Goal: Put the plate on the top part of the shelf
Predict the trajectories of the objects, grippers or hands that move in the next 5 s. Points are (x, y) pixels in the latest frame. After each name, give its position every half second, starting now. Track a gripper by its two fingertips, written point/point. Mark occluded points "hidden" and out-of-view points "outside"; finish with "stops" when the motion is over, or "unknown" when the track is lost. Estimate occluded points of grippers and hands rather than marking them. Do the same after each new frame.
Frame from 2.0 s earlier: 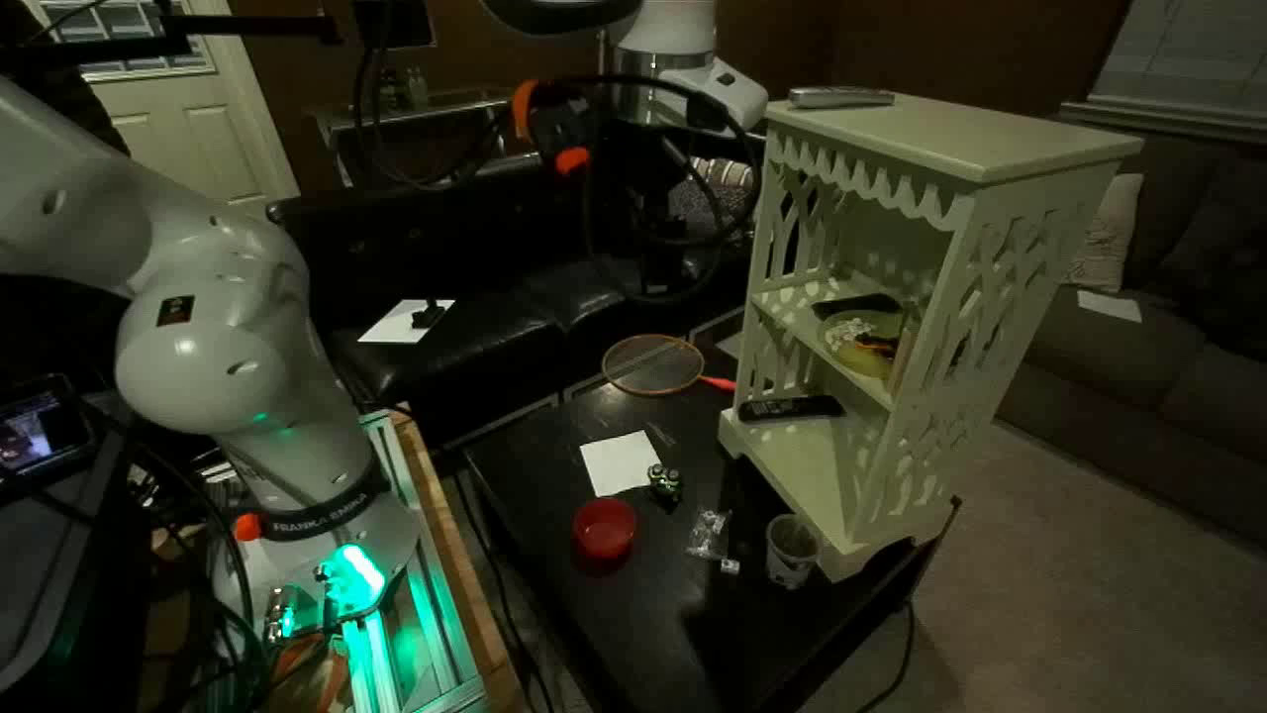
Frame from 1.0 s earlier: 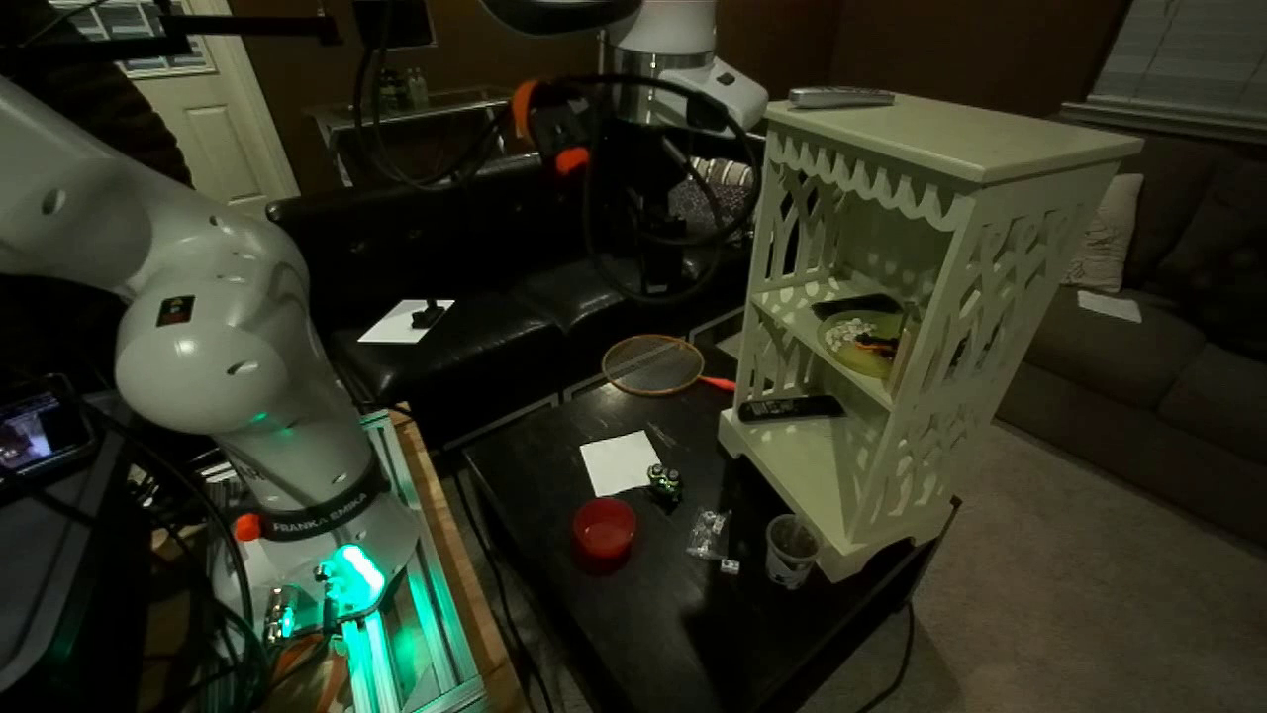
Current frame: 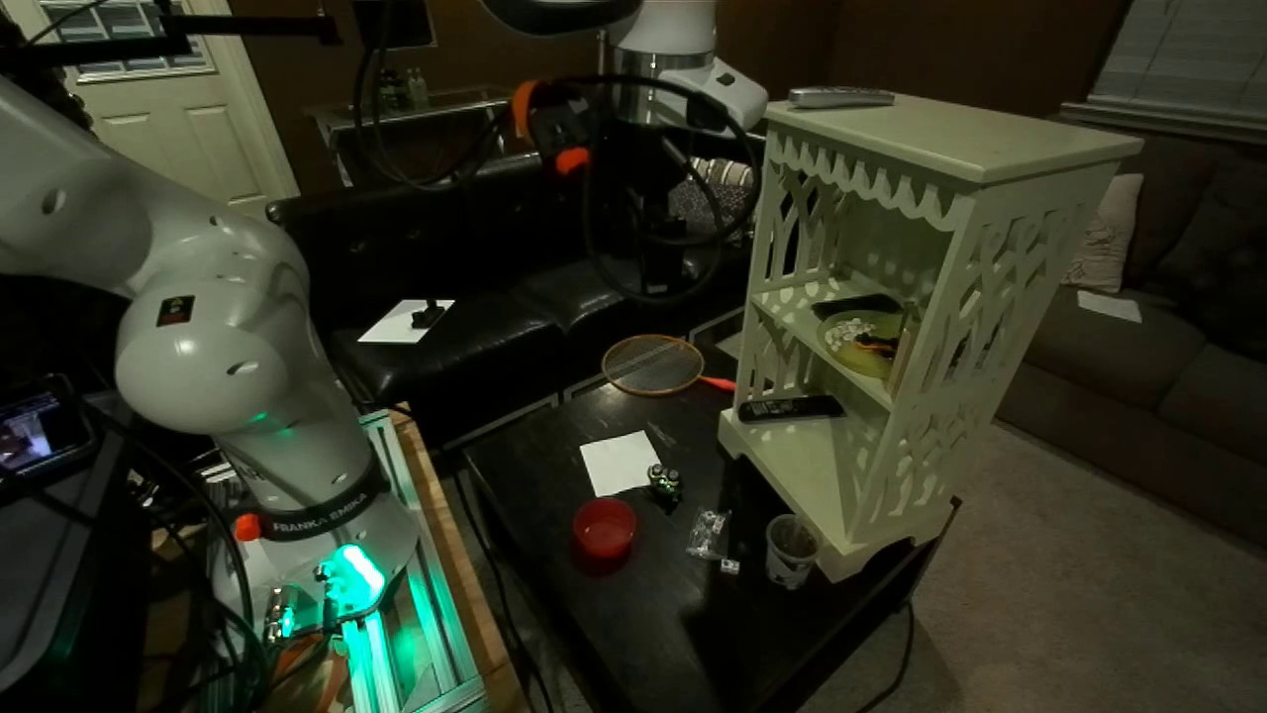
gripper: (655, 306)/(629, 261) (655, 306)/(629, 261) (655, 306)/(629, 261) (636, 251)/(625, 208) (580, 248)/(583, 214) (591, 262)/(607, 228) (656, 296)/(684, 259) (672, 303)/(701, 266) (712, 343)/(743, 305) (777, 348)/(812, 308) (775, 345)/(810, 306)

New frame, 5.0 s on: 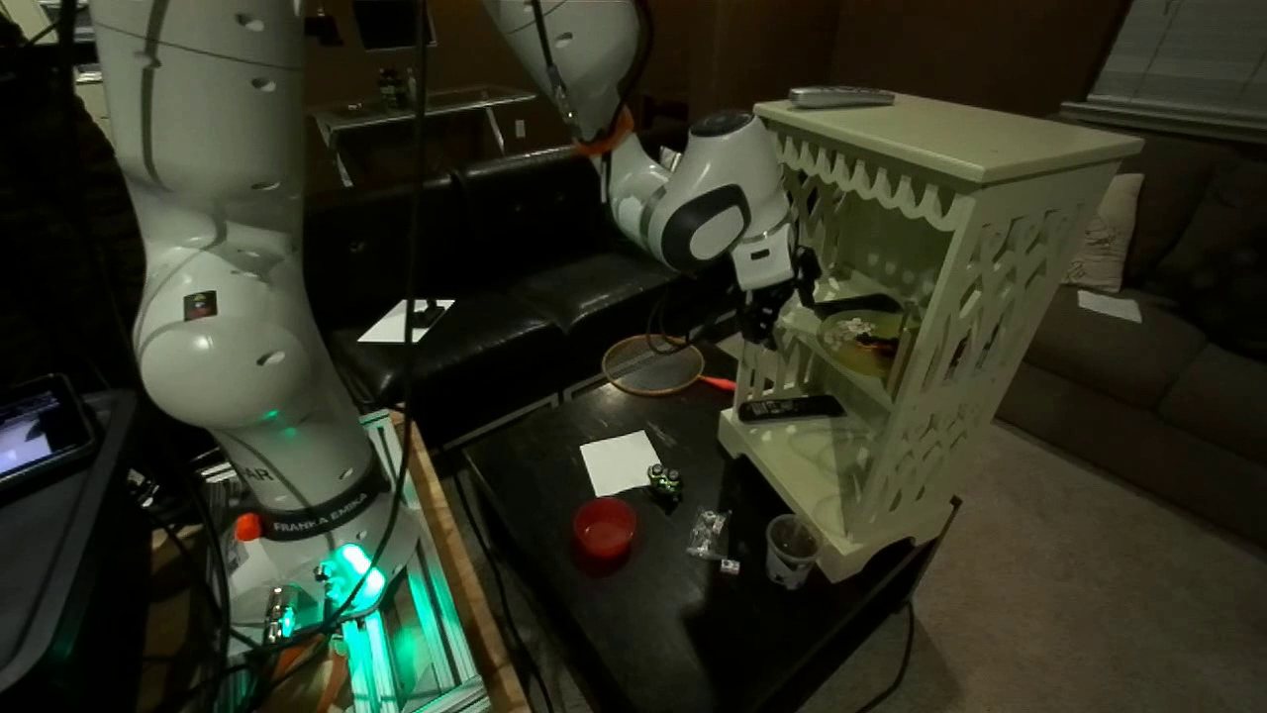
yellow-green plate: (871, 343) (871, 343) (871, 343) (871, 343) (871, 343) (871, 343) (870, 341) (859, 326) (849, 311) (827, 302) (793, 300)
gripper: (775, 345)/(810, 306) (765, 356)/(802, 321) (795, 352)/(836, 321) (777, 342)/(816, 318) (800, 355)/(840, 330) (810, 359)/(848, 333) (820, 364)/(840, 349) (834, 356)/(836, 355) (820, 347)/(823, 346) (809, 323)/(812, 321) (776, 323)/(778, 321)

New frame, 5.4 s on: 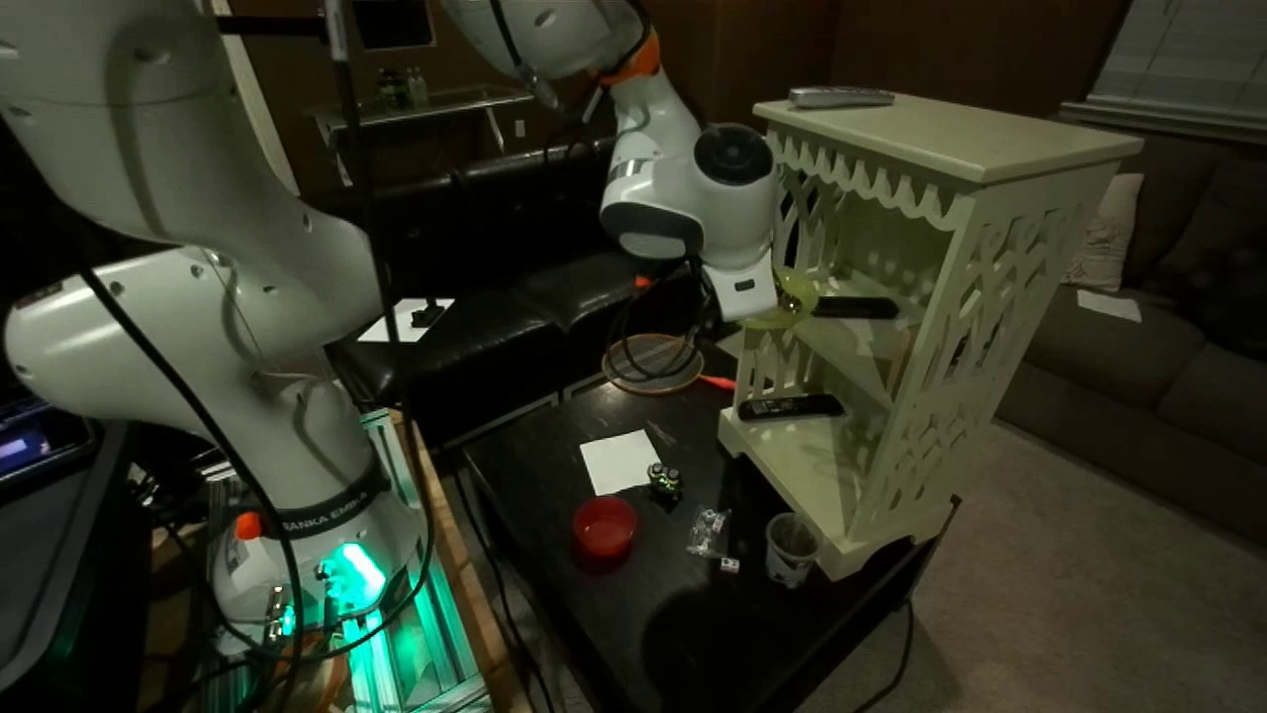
yellow-green plate: (766, 299) (733, 274) (734, 257) (731, 251) (728, 245) (727, 234) (763, 151) (799, 67) (832, 49) (864, 38) (878, 71)
gripper: (732, 324)/(733, 322) (721, 308)/(721, 306) (727, 282)/(727, 279) (746, 276)/(747, 273) (744, 280)/(745, 277) (724, 267)/(724, 265) (760, 185)/(761, 182) (801, 101)/(801, 97) (847, 39)/(847, 37) (858, 51)/(858, 49) (853, 103)/(854, 101)

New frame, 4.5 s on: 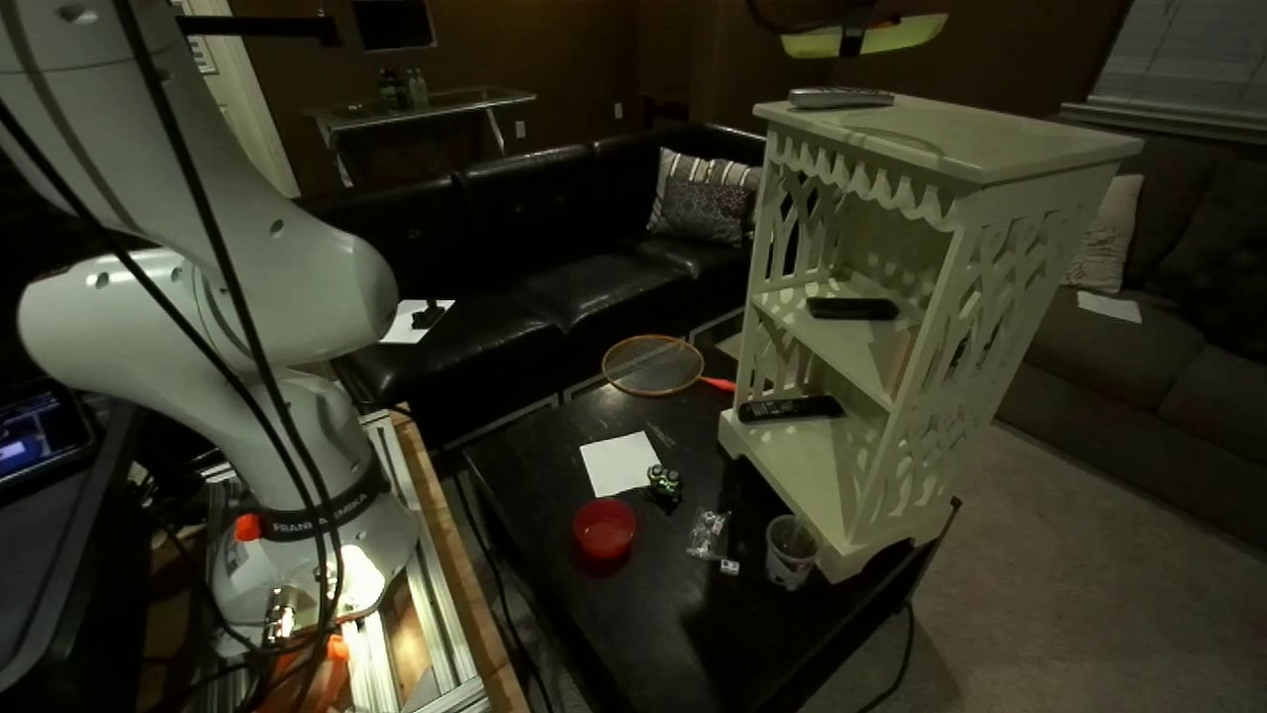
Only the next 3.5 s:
yellow-green plate: (863, 36) (877, 69) (891, 103) (915, 98) (920, 114) (927, 117) (934, 117) (938, 117)
gripper: (857, 51)/(858, 49) (853, 99)/(854, 96) (858, 117)/(860, 114) (874, 107)/(876, 105) (873, 125)/(875, 123) (895, 126)/(902, 119) (908, 80)/(935, 46) outside

